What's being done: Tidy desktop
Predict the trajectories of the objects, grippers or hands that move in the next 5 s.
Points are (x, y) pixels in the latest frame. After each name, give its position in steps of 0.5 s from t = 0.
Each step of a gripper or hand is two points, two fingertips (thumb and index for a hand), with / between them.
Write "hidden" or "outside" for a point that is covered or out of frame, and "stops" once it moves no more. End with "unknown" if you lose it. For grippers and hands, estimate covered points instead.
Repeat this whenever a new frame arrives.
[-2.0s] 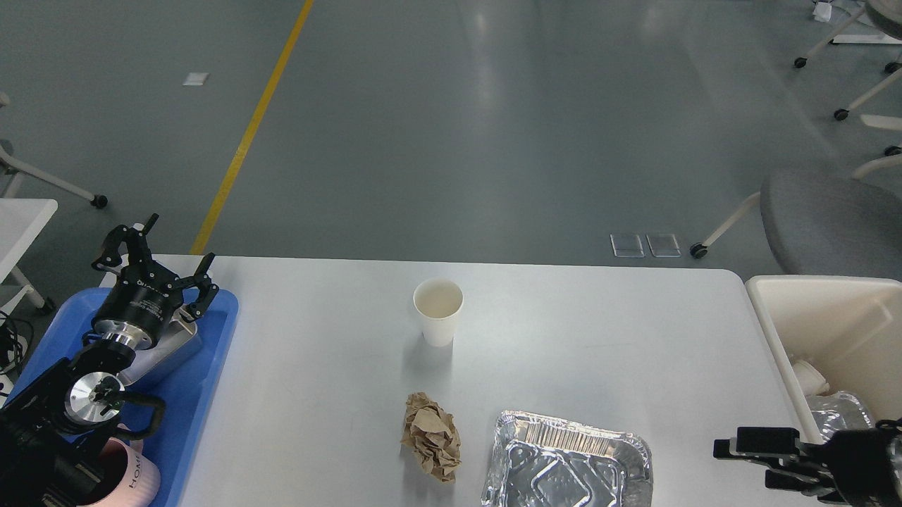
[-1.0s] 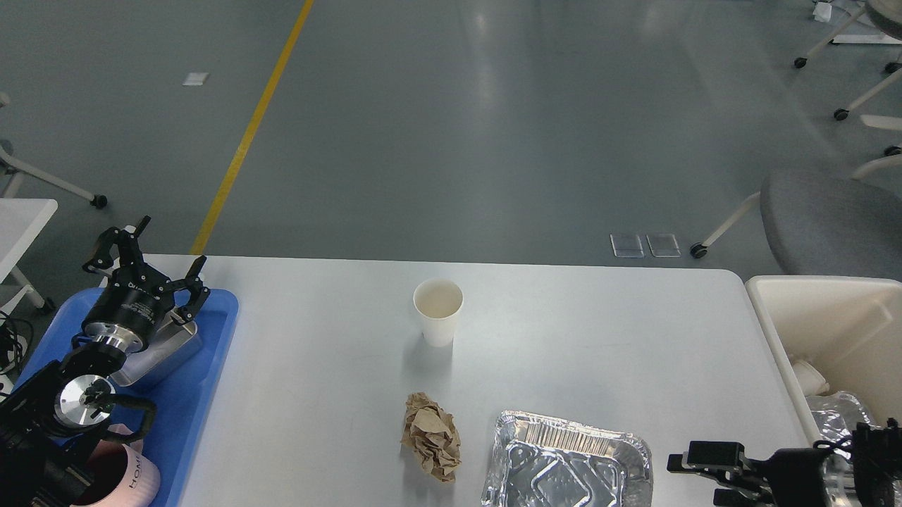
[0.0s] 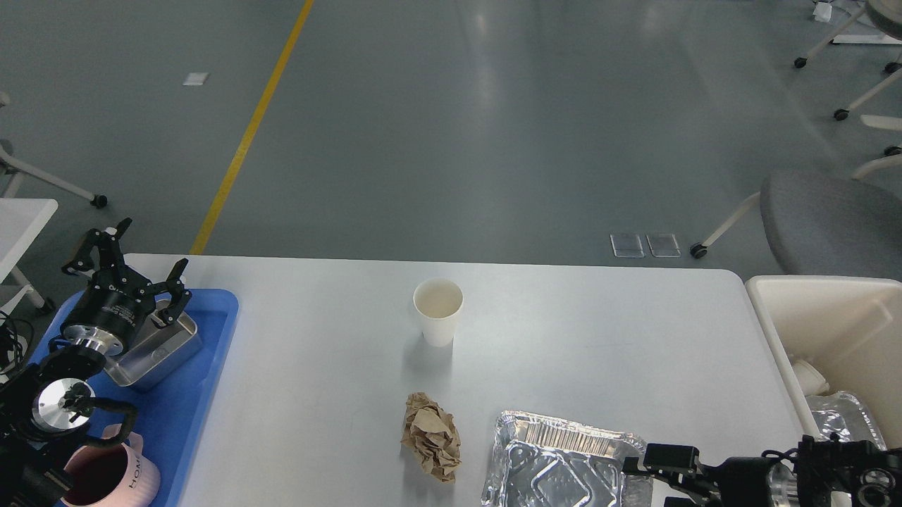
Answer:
aluminum foil tray: (567, 472) (567, 472) (567, 472) (567, 470) (582, 450) (594, 413) (585, 389) (564, 379) (554, 372) stops
robot's right gripper: (619, 461)/(656, 497) (613, 463)/(649, 499) (626, 489)/(629, 492) (633, 492)/(633, 492) (642, 474)/(642, 474) (665, 431)/(665, 431) (653, 392)/(653, 392) (630, 371)/(630, 371) (619, 363)/(619, 363) (625, 368)/(625, 368) (617, 376)/(617, 376)

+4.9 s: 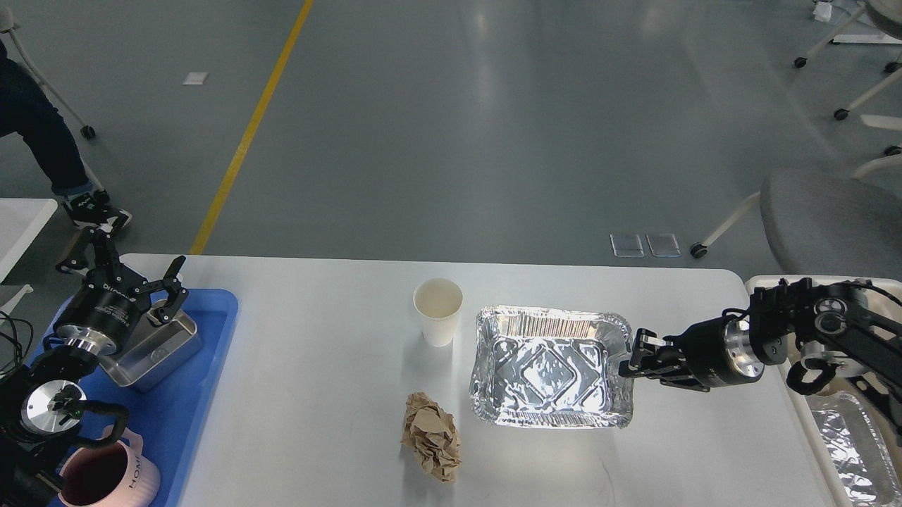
aluminum foil tray: (551, 368) (561, 359) (579, 380) (549, 389) (543, 378) (543, 379) (544, 380) (547, 378) (545, 369) stops
human hand on the right: outside (0, 56)/(3, 63) (18, 51)/(26, 58) (51, 57)/(60, 64) (73, 67)/(82, 74) stops
robot's left gripper: (130, 218)/(181, 255) (130, 217)/(182, 255) (130, 213)/(181, 250) (131, 210)/(183, 248) (136, 208)/(188, 246) (167, 203)/(204, 247) (182, 179)/(208, 226) (114, 246)/(94, 287) outside outside outside
robot's right gripper: (617, 367)/(617, 367) (628, 358)/(628, 358) (640, 378)/(640, 378) (614, 383)/(614, 383) (611, 379)/(611, 379) (612, 381)/(612, 381) (613, 386)/(613, 386) (615, 382)/(615, 382) (615, 373)/(615, 373) stops

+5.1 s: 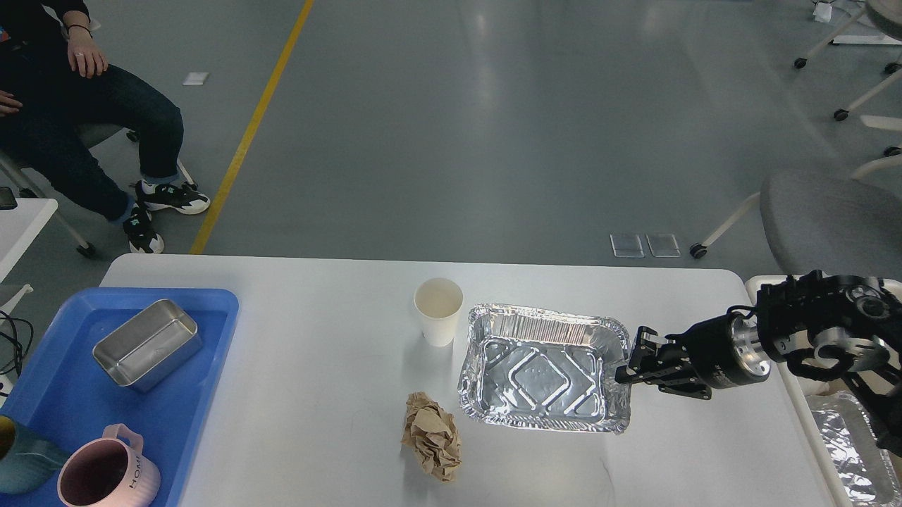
aluminum foil tray: (544, 369) (544, 369) (545, 370) (547, 377) (545, 382) (513, 375) (492, 370) (495, 375) (497, 379) (498, 383) (500, 386)
robot's left gripper: (15, 194)/outside (36, 222)/outside (206, 249)/(163, 270) (319, 261)/(274, 278) (380, 271)/(335, 287) (393, 286)/(348, 303) (393, 291)/(349, 310) (423, 288)/(379, 308) (422, 293)/(379, 315) (428, 298)/(389, 318) (405, 311)/(402, 312)
robot's right gripper: (613, 373)/(613, 373) (615, 374)/(615, 374) (615, 375)/(615, 375) (617, 381)/(617, 381) (617, 389)/(617, 389) (581, 377)/(581, 377) (562, 370)/(562, 370) (565, 374)/(565, 374) (567, 380)/(567, 380) (568, 385)/(568, 385) (569, 388)/(569, 388)

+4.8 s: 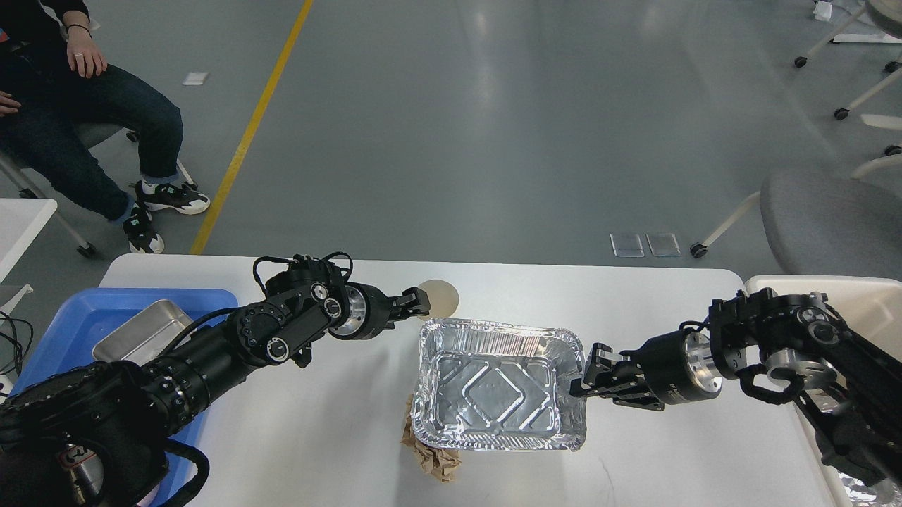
aluminum foil tray: (499, 386) (500, 387) (502, 389) (502, 389) (486, 381) (488, 373) (503, 342) (505, 330) (500, 326) (496, 331) (496, 334)
white paper cup: (437, 313) (414, 304) (393, 291) (416, 215) (508, 204) (545, 269) (540, 270) (519, 282) (513, 296) (517, 297) (523, 300)
robot's left gripper: (418, 309)/(398, 317) (388, 313)/(388, 313) (371, 292)/(371, 292) (399, 199)/(399, 199) (495, 202)/(495, 202) (526, 255)/(526, 255) (521, 254)/(521, 254) (498, 268)/(498, 268) (494, 282)/(494, 282) (504, 282)/(495, 281) (539, 263)/(483, 266)
robot's right gripper: (568, 386)/(568, 386) (569, 388)/(569, 388) (572, 389)/(572, 389) (571, 389)/(571, 389) (553, 378)/(553, 378) (554, 364)/(554, 364) (572, 338)/(572, 338) (572, 325)/(572, 325) (569, 321)/(569, 321) (564, 327)/(564, 327) (566, 328)/(566, 328)

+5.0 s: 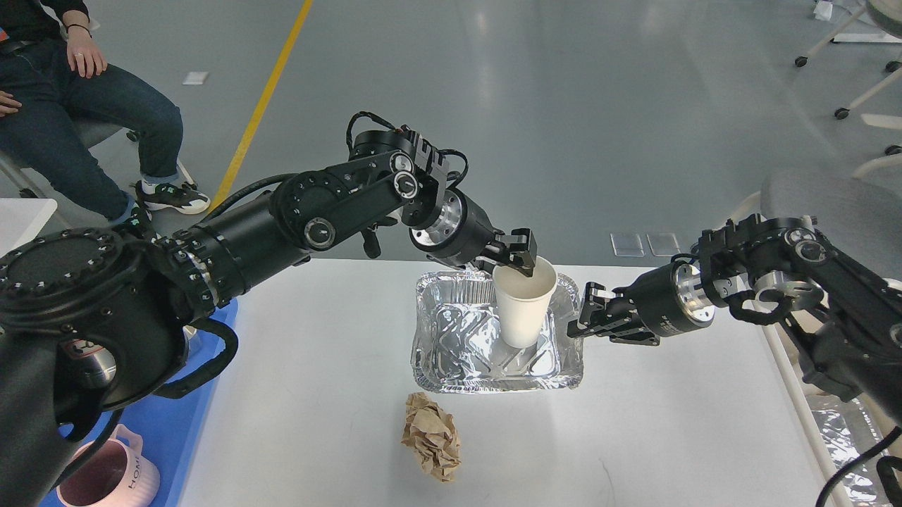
aluminum foil tray: (496, 334) (496, 335) (498, 346) (496, 360) (477, 368) (459, 355) (465, 360) (473, 367) (481, 362) (486, 359) (489, 360)
white paper cup: (523, 300) (496, 360) (461, 366) (468, 381) (469, 384) (464, 369) (478, 369) (493, 371) (503, 367) (509, 369) (511, 368)
robot's left gripper: (540, 262)/(483, 265) (548, 235)/(491, 245) (513, 159)/(461, 185) (441, 144)/(396, 176) (418, 173)/(375, 204) (377, 223)/(337, 255) (271, 205)/(245, 250) (136, 190)/(130, 240) outside outside (266, 255)/(224, 277)
robot's right gripper: (566, 328)/(566, 328) (564, 329)/(564, 329) (565, 333)/(565, 333) (563, 348)/(563, 348) (546, 363)/(546, 363) (532, 360)/(532, 360) (537, 363)/(537, 363) (549, 373)/(549, 373) (556, 368)/(556, 368) stops

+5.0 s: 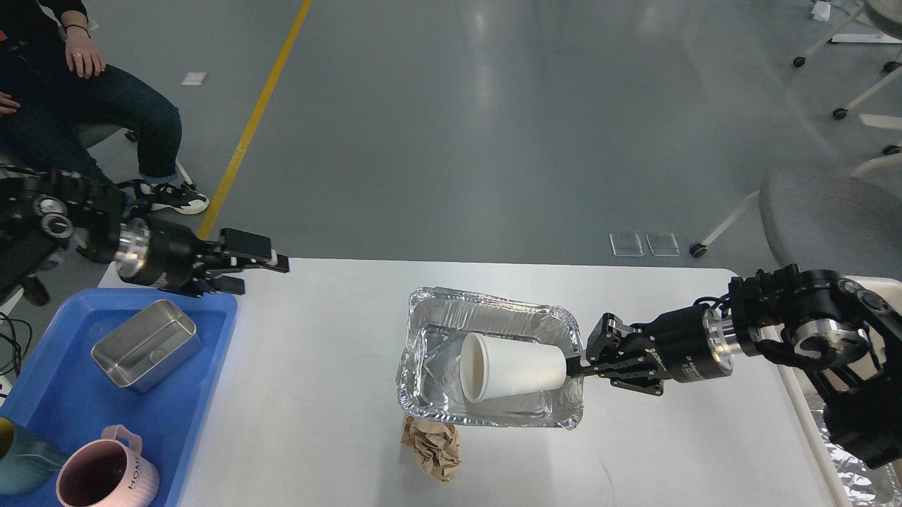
aluminum foil tray: (489, 361) (497, 363) (511, 354) (518, 356) (518, 357) (517, 358) (517, 361) (517, 362) (520, 368) stops
white paper cup: (512, 368) (519, 372) (532, 362) (538, 363) (538, 364) (538, 366) (538, 368) (539, 369) (540, 373) stops
crumpled brown paper: (431, 437) (431, 437) (431, 437) (431, 437) (436, 445) (443, 448) (443, 450) (423, 437) (322, 372) (287, 250) (255, 139)
robot's left gripper: (288, 262)/(246, 282) (413, 345)/(369, 351) (450, 373)/(404, 378) (476, 393)/(430, 398) (474, 407)/(429, 412) (458, 412)/(435, 413) (442, 417)/(441, 417) (423, 405)/(423, 405) (317, 339)/(317, 339) (246, 233)/(246, 233) (245, 80)/(245, 80)
robot's right gripper: (562, 366)/(562, 366) (572, 370)/(572, 370) (584, 365)/(584, 365) (588, 368)/(588, 368) (589, 367)/(589, 367) (590, 368)/(590, 368) (590, 371)/(590, 371) (589, 373)/(589, 373) stops

